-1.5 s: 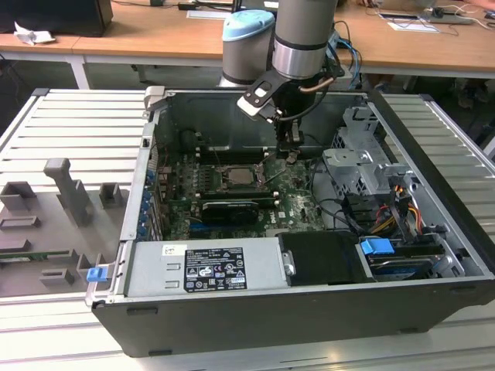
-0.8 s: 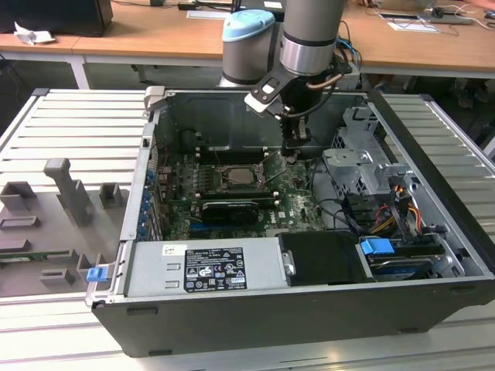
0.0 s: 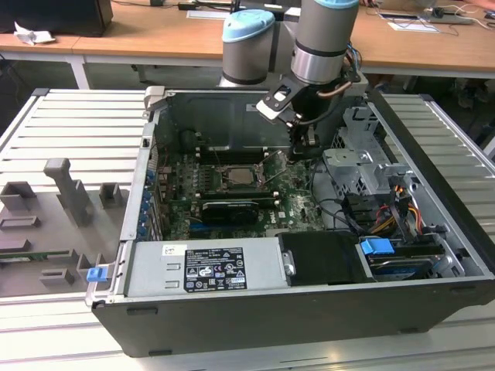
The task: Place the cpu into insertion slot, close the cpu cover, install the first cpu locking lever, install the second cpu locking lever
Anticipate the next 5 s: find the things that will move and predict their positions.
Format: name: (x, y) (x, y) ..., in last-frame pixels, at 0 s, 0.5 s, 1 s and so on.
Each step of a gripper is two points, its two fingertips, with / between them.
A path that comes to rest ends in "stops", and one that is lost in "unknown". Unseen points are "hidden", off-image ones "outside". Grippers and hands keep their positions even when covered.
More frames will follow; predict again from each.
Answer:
metal cpu cover: (271, 168) (269, 167) (266, 166) (263, 165) (261, 165) (258, 165) (254, 165) (251, 167) (245, 170) (244, 172) (243, 174)
gripper: (294, 161)/(294, 161) (290, 161)/(290, 160) (281, 161)/(280, 160) (276, 162)/(276, 162) (271, 163)/(271, 163) (264, 164)/(264, 164) (258, 166)/(258, 165) (251, 171)/(251, 171) (240, 173)/(240, 173) (238, 174)/(238, 174) (233, 175)/(233, 175)

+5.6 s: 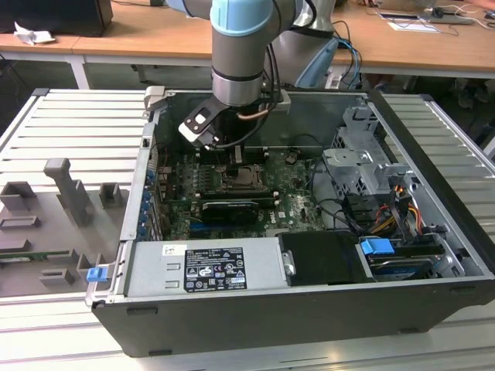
gripper: (233, 177)/(233, 177) (239, 176)/(239, 176) (243, 176)/(243, 176) (243, 176)/(243, 176) (243, 176)/(243, 175) (243, 176)/(243, 176) (243, 176)/(243, 175) (244, 174)/(243, 174) (244, 173)/(244, 172) stops

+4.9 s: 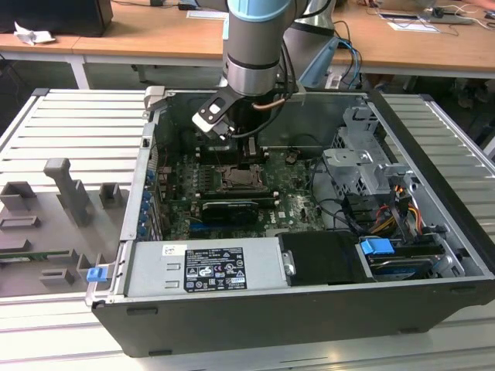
gripper: (244, 170)/(244, 170) (244, 170)/(244, 170) (244, 170)/(244, 169) (244, 169)/(244, 169) (244, 168)/(244, 168) (245, 162)/(244, 162) (245, 153)/(245, 153) stops

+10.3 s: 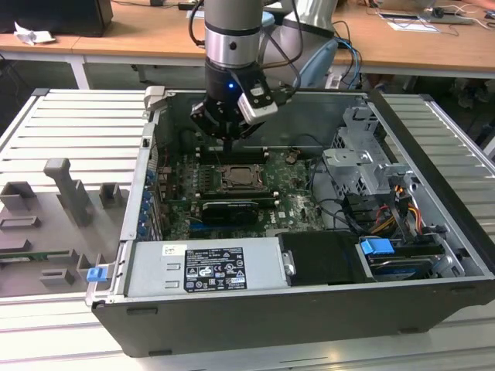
thin metal locking lever: (217, 158) (217, 158) (217, 158) (217, 158) (217, 158) (217, 158) (217, 158) (217, 158) (221, 159) (226, 159) (231, 159)
gripper: (228, 156)/(227, 156) (217, 158)/(217, 158) (204, 158)/(204, 158) (203, 154)/(203, 154) (203, 154)/(203, 154) (205, 154)/(205, 154) (208, 154)/(207, 154) (204, 153)/(203, 153) (204, 150)/(203, 150) (211, 149)/(211, 149) (225, 149)/(224, 149)

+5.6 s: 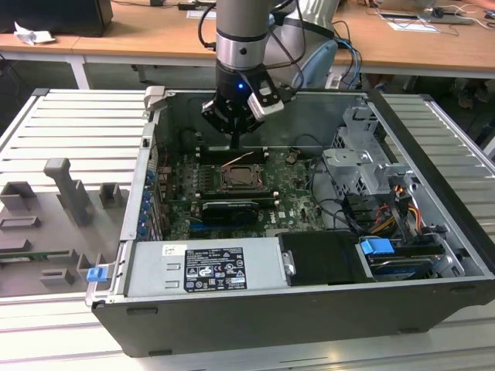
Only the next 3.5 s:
gripper: (235, 148)/(235, 148) (237, 149)/(236, 149) (238, 152)/(237, 152) (242, 153)/(241, 153) (243, 155)/(243, 155) (245, 157)/(245, 157) stops

